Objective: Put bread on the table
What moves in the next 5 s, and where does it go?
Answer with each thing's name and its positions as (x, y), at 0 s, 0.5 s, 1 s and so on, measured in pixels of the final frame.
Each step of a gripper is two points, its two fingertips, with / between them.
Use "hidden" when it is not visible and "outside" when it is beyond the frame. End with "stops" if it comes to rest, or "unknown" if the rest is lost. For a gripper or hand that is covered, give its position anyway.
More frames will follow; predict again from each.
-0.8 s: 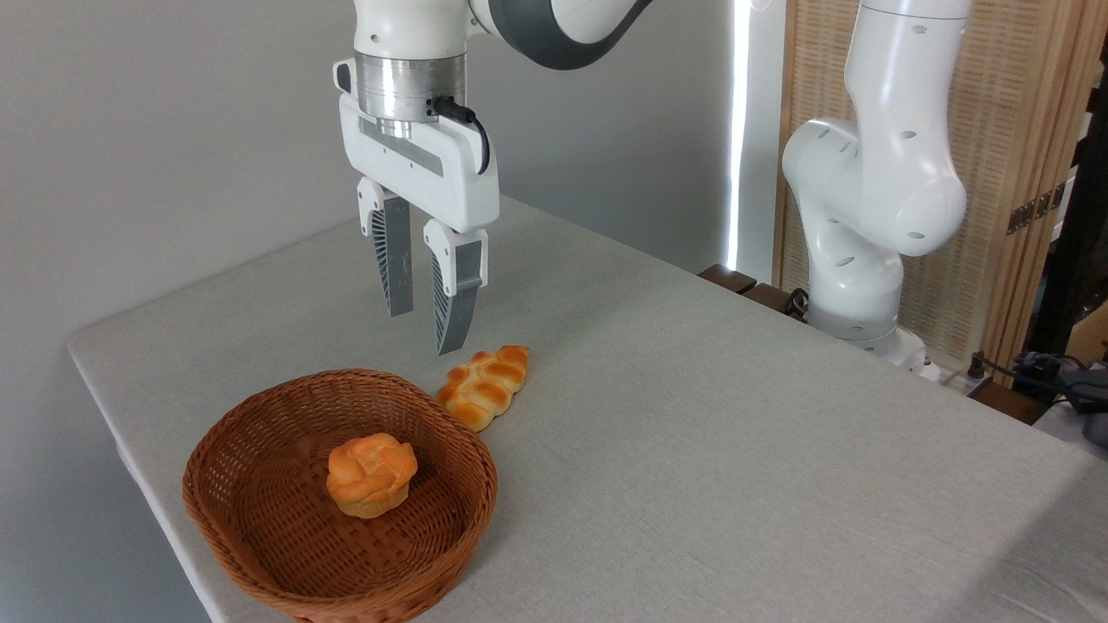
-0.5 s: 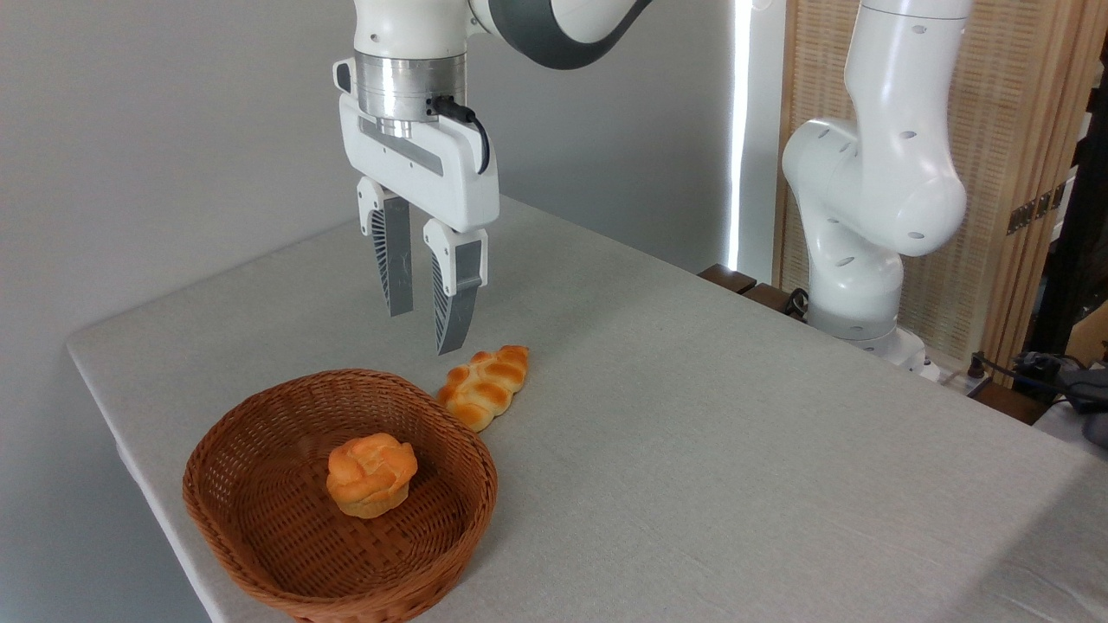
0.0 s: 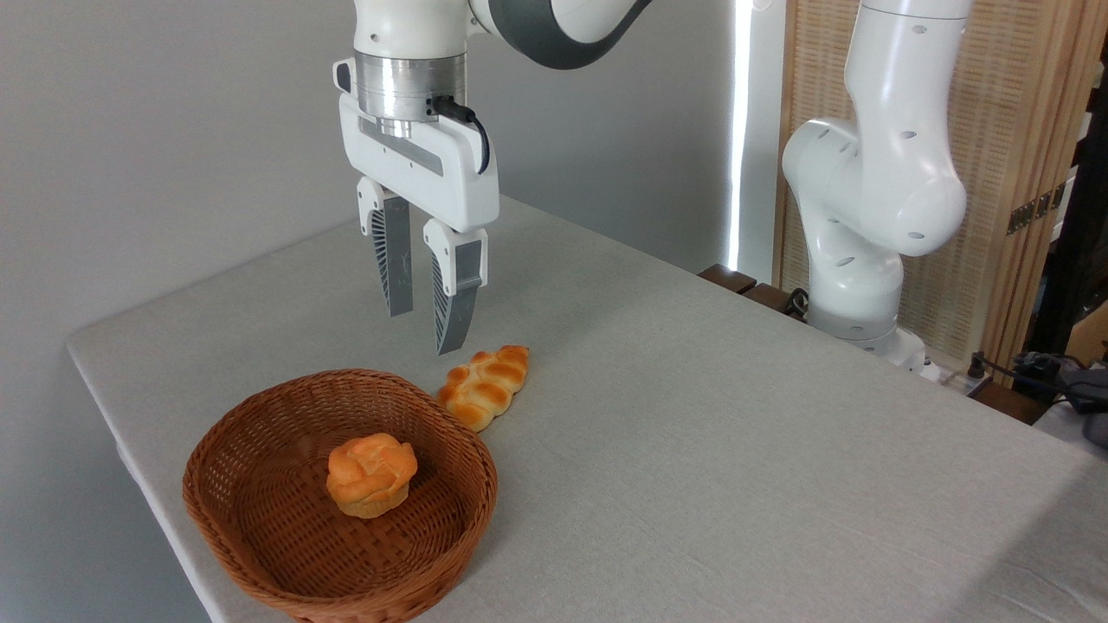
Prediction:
orange muffin-shaped bread: (371, 474) (371, 474) (371, 474) (371, 474) (371, 474) (371, 474) (369, 474) (365, 472) (358, 466) (352, 459) (378, 416)
robot gripper: (402, 313)/(448, 351) (397, 312)/(446, 350) (396, 311)/(445, 350) (396, 311)/(445, 352) (365, 343)/(416, 385) (337, 384)/(391, 426) (351, 427)/(402, 467) (355, 457)/(404, 496) (351, 459)/(395, 497) (348, 449)/(382, 483) (375, 402)/(405, 433)

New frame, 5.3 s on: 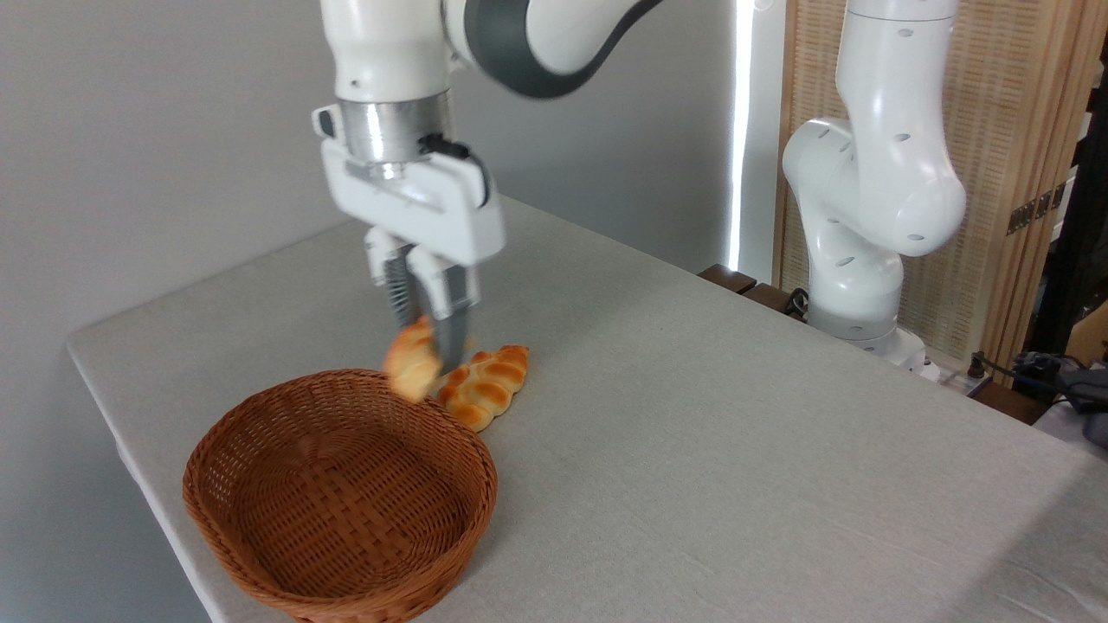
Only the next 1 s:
orange muffin-shaped bread: (422, 358) (544, 353) (503, 388)
robot gripper: (419, 341)/(452, 370) (533, 343)/(570, 363) (496, 377)/(532, 399)

